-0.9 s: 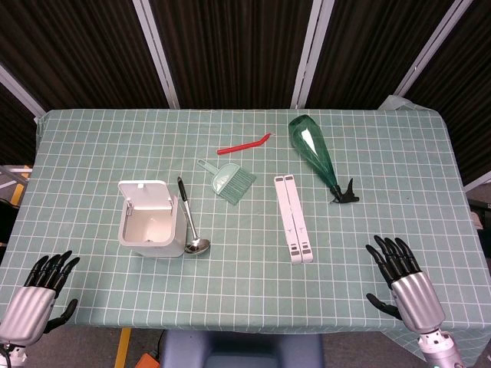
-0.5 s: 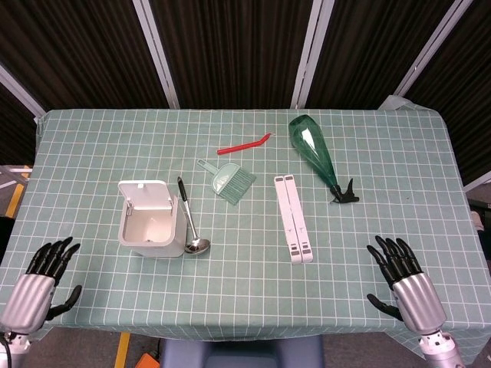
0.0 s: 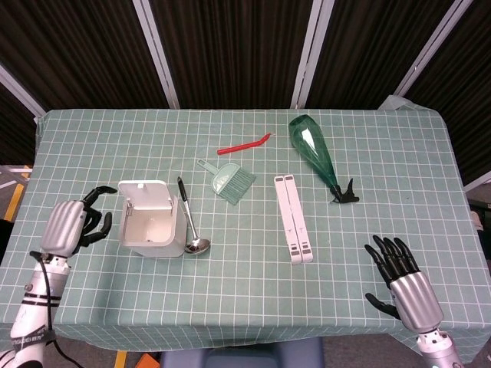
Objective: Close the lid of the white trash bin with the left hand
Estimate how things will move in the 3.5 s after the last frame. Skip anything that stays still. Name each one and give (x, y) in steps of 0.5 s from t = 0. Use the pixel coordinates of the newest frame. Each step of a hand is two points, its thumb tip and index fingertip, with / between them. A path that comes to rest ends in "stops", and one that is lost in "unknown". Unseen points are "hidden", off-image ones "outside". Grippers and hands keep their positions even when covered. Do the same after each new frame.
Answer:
white trash bin lid: (146, 195) (146, 195) (146, 196) (147, 203) (148, 215) stops
left robot hand: (109, 214)/(116, 191) (148, 197)/(156, 174) (143, 204)/(150, 182) (139, 218)/(148, 197) (137, 235)/(147, 215) (138, 244)/(148, 224) (137, 241)/(149, 216) (96, 277)/(105, 242)

